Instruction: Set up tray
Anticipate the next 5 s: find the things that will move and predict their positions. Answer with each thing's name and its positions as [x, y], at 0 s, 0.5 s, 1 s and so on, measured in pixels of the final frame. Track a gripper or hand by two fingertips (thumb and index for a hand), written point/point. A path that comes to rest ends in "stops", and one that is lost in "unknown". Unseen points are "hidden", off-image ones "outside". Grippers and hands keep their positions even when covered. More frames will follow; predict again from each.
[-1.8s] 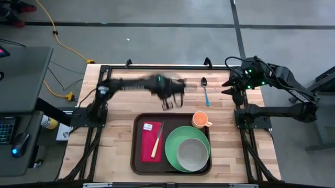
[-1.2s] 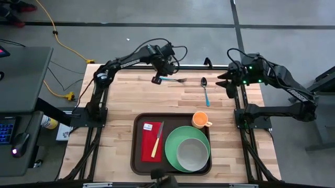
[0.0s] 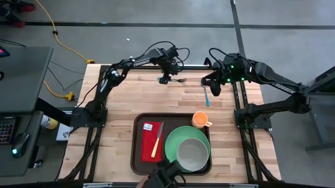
robot's left gripper: [173, 75]/[171, 81] [177, 77]/[176, 83] [174, 73]/[174, 79] [176, 74]/[175, 81] [176, 75]/[176, 81] [179, 69]/[180, 75] [164, 49]/[164, 56] [150, 56]/[149, 64] [141, 74]/[140, 81] [138, 82]/[138, 89] [143, 84]/[142, 92]
robot's right gripper: [202, 83]/[204, 78] [202, 84]/[204, 79] [202, 85]/[204, 81] [203, 86]/[204, 81] [203, 86]/[204, 81] [203, 83]/[205, 79] [189, 74]/[192, 70] [178, 72]/[179, 68] [173, 82]/[173, 78] [172, 79]/[173, 75] [173, 81]/[175, 77]

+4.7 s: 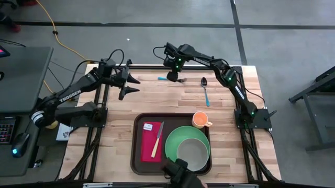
hand on the right: outside outside [184, 181]/[185, 170] [185, 180]/[185, 168] [185, 180]/[186, 168] [187, 179]/[189, 168] [188, 180]/[191, 168] [189, 180]/[192, 169] stops
robot's right gripper: [170, 78]/[172, 74] [178, 84]/[179, 79] [174, 83]/[174, 78] [172, 80]/[172, 75] [173, 79]/[173, 74] [175, 79]/[175, 74] [177, 81]/[178, 76] stops

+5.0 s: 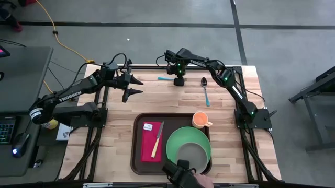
robot's right gripper: [178, 83]/[179, 78] [175, 79]/[175, 74] [174, 74]/[175, 73] [183, 78]/[183, 78] [201, 97]/[201, 97] [215, 118]/[215, 118] [209, 126]/[209, 126] [207, 126]/[207, 126] [203, 127]/[206, 126] [203, 124]/[206, 124] [202, 122]/[205, 122]

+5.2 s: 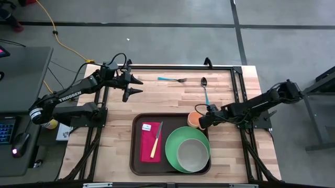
dark brown tray: [170, 144] [173, 147] [175, 149] [179, 150] [180, 150] [182, 149] stops
red napkin: [151, 142] [152, 146] [154, 148] [159, 148] [161, 147] [162, 147] stops
yellow-handled knife: [157, 139] [158, 142] [161, 145] [165, 146] [167, 145] [168, 144] stops
green plate: [187, 149] [190, 151] [192, 154] [197, 157] [198, 159] [200, 157] stops
grey bowl: [193, 155] [195, 156] [197, 160] [202, 163] [203, 165] [205, 163] stops
orange mug: [196, 120] [197, 121] [199, 123] [205, 127] [206, 128] [207, 126] stops
robot's left gripper: [143, 83]/[143, 91] [143, 83]/[143, 91] [143, 83]/[143, 91] [143, 83]/[143, 91] [143, 83]/[143, 91] [143, 83]/[143, 91] [143, 83]/[143, 91] [143, 83]/[143, 91] [141, 86]/[141, 94] [129, 98]/[130, 107] [130, 102]/[132, 110]
robot's right gripper: [202, 123]/[205, 122] [205, 123]/[205, 123] [208, 126]/[208, 126] [215, 130]/[215, 130] [216, 130]/[218, 130] [216, 126]/[218, 125] [216, 123]/[219, 122] [226, 98]/[230, 96] [221, 115]/[222, 111] [222, 108]/[223, 104] [235, 86]/[236, 83]

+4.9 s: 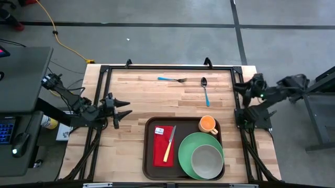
hand on the left: outside outside outside outside [153, 185]/[149, 177] [156, 185]/[152, 176] [159, 184]/[157, 175] [161, 184]/[159, 174] outside outside outside
robot's left gripper: [130, 102]/[132, 110] [130, 101]/[132, 109] [135, 92]/[137, 100] [151, 84]/[151, 88] [165, 76]/[163, 82] [171, 75]/[168, 81] [176, 74]/[174, 82] [175, 75]/[174, 83] stops
robot's right gripper: [232, 88]/[234, 86] [245, 77]/[247, 75] [244, 77]/[246, 75] [242, 80]/[244, 77] [242, 81]/[244, 79] [241, 81]/[243, 79] [240, 83]/[241, 80] [234, 89]/[236, 86] [234, 88]/[236, 85] stops

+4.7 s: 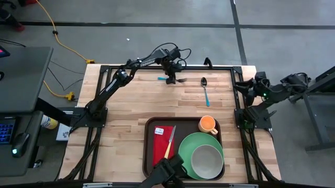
hand on the left: outside outside outside outside outside [152, 184]/[146, 174] [154, 183]/[150, 174] [155, 183]/[153, 174] [157, 183]/[154, 173] [162, 184]/[161, 172] [160, 184]/[158, 172]
robot's left gripper: [175, 77]/[175, 84] [174, 78]/[174, 84] [175, 79]/[175, 84] [175, 80]/[175, 83] [175, 81]/[175, 81] [164, 81]/[164, 82] [163, 81]/[162, 83] [168, 81]/[164, 85] [168, 83]/[163, 88] [174, 82]/[168, 88] [173, 82]/[166, 90]

